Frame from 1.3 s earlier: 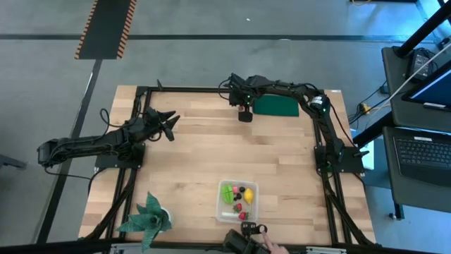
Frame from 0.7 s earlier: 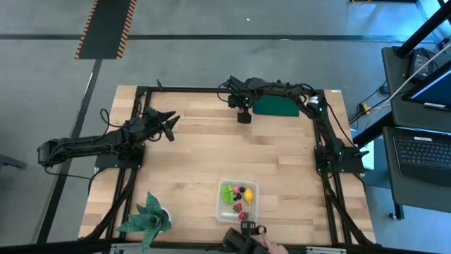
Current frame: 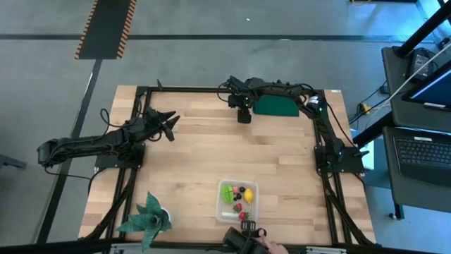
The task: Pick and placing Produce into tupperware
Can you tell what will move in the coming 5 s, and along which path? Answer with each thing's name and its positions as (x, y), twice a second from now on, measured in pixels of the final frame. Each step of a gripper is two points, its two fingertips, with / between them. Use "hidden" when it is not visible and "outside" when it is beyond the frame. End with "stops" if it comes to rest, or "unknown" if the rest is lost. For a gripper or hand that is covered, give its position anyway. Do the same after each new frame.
robot's right gripper: (242, 114)/(242, 107) (242, 112)/(242, 108) (242, 112)/(242, 109) (242, 112)/(242, 109) (245, 110)/(245, 107) (242, 119)/(242, 115) (243, 156)/(242, 152) (243, 184)/(242, 180) (245, 195)/(244, 191) stops

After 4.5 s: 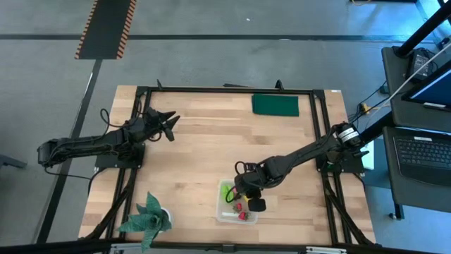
robot's right gripper: (247, 195)/(246, 191) (246, 198)/(245, 190) (235, 156)/(235, 144) (269, 116)/(271, 106) (286, 118)/(289, 109) (295, 121)/(298, 113) (296, 122)/(299, 114) (286, 125)/(289, 118) stops

